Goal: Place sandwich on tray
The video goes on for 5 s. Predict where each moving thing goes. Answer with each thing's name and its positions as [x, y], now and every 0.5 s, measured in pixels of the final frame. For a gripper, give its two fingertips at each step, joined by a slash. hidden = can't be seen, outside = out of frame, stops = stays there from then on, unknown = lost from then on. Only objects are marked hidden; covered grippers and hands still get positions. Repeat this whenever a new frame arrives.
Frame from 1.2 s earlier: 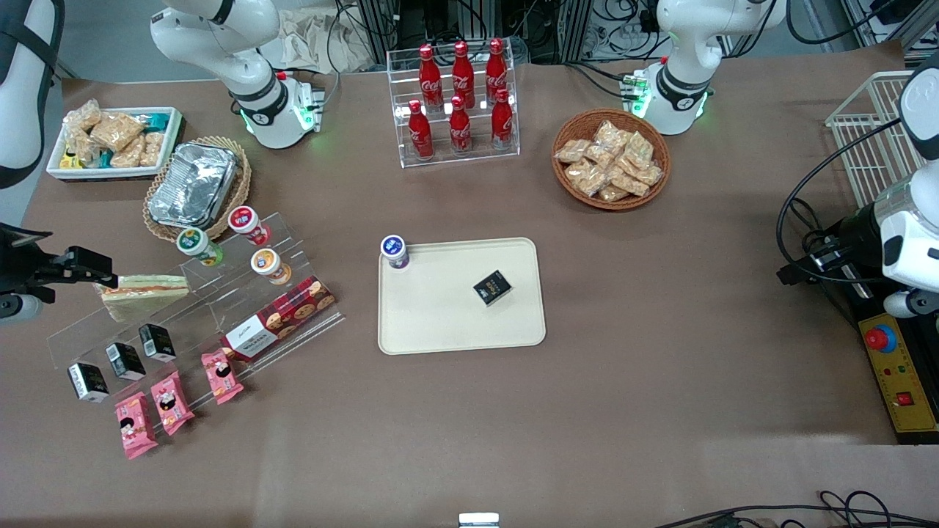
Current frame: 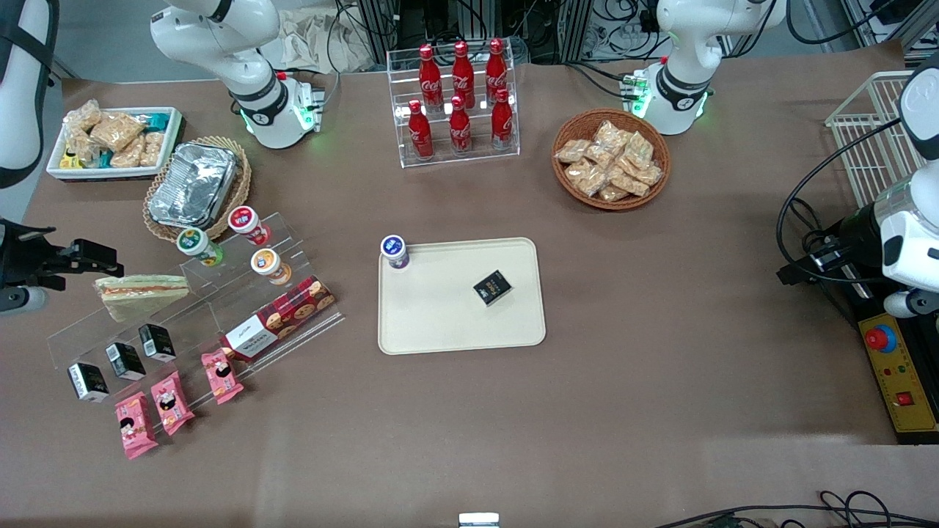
wrapped triangular sandwich: [139, 295] [139, 295] [139, 295] [139, 295] [139, 295] [139, 295] [139, 295] [140, 295] [127, 301] [106, 313] [107, 319]
gripper: [68, 284]/[121, 272] [56, 267]/[104, 269] [59, 263]/[100, 278] [62, 261]/[92, 287] [95, 266]/[110, 302] [112, 267]/[124, 302] [116, 274]/[127, 305] [117, 280]/[125, 300] [101, 291]/[107, 304] [89, 302]/[98, 310] [71, 314]/[84, 315]

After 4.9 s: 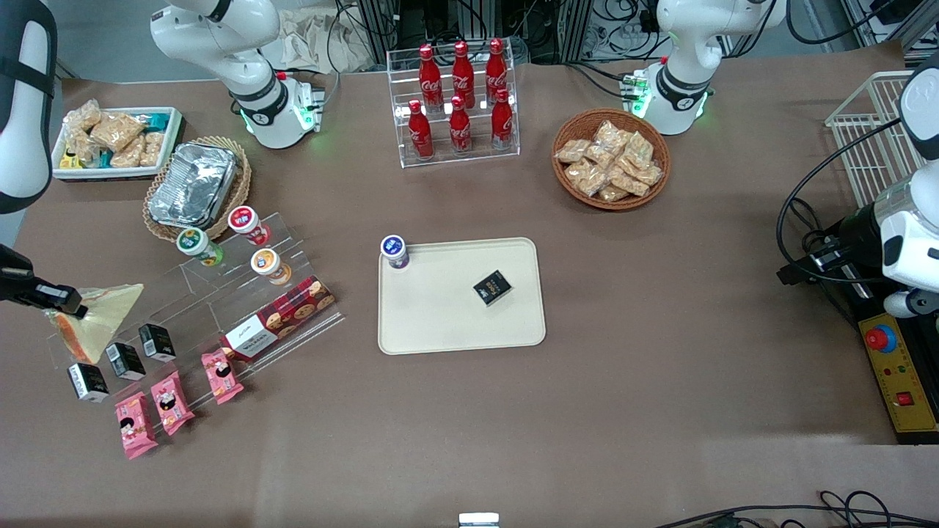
wrapped triangular sandwich: [94, 320] [156, 317] [269, 310] [390, 305] [450, 315] [454, 312] [450, 317] stops
gripper: [73, 311]/[85, 313] [122, 310]/[136, 308] [244, 300]/[256, 292] [377, 298]/[385, 288] [434, 309]/[440, 300] [439, 305]/[444, 295] [430, 314]/[443, 285] [392, 316]/[419, 284] [323, 313]/[369, 291] [234, 310]/[285, 301] [159, 299]/[208, 299]

